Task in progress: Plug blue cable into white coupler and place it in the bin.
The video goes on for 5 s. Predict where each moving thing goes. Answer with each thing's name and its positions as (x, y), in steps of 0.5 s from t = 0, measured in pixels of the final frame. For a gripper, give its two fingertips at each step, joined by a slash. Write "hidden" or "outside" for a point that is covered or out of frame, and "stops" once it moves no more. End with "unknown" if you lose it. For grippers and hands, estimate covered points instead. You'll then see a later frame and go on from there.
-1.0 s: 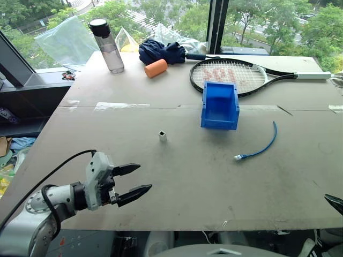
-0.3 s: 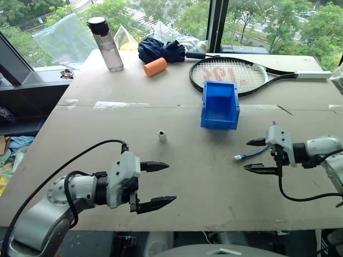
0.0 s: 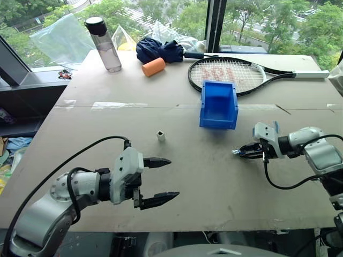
blue network cable: (263, 147) (239, 158) (241, 162) (237, 152) (236, 143) (244, 133) (246, 130) (256, 129) (252, 128) (234, 124) (217, 120)
small white coupler: (162, 136) (162, 136) hidden hidden hidden hidden hidden (165, 136) (168, 139) (181, 147) (194, 154)
left gripper: (171, 162)/(180, 193) (167, 161)/(178, 187) (197, 150)/(204, 175) (205, 150)/(209, 165) (209, 150)/(211, 156) (210, 145)/(211, 147) (183, 130)/(190, 139) (158, 126)/(169, 134) (172, 136)/(177, 138) (184, 146)/(188, 149) (197, 157)/(199, 160)
right gripper: (239, 149)/(239, 155) (210, 162)/(210, 166) (240, 163)/(236, 181) (239, 156)/(233, 169) (223, 140)/(217, 148) (212, 135)/(210, 137) (217, 132)/(214, 134) (226, 128)/(224, 130) (224, 131)/(222, 133) (211, 137)/(210, 140) (198, 143)/(197, 147)

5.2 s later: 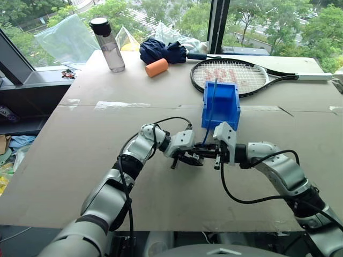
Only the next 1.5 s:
blue network cable: (210, 119) (215, 108) (228, 95) (235, 90)
small white coupler: (199, 157) (205, 142) (212, 123) (213, 116)
left gripper: (202, 161)/(203, 165) (193, 147)/(198, 154) (182, 129)/(192, 140) (176, 118)/(189, 132)
right gripper: (193, 146)/(192, 150) (201, 128)/(200, 132) (215, 105)/(214, 108) (230, 90)/(230, 92)

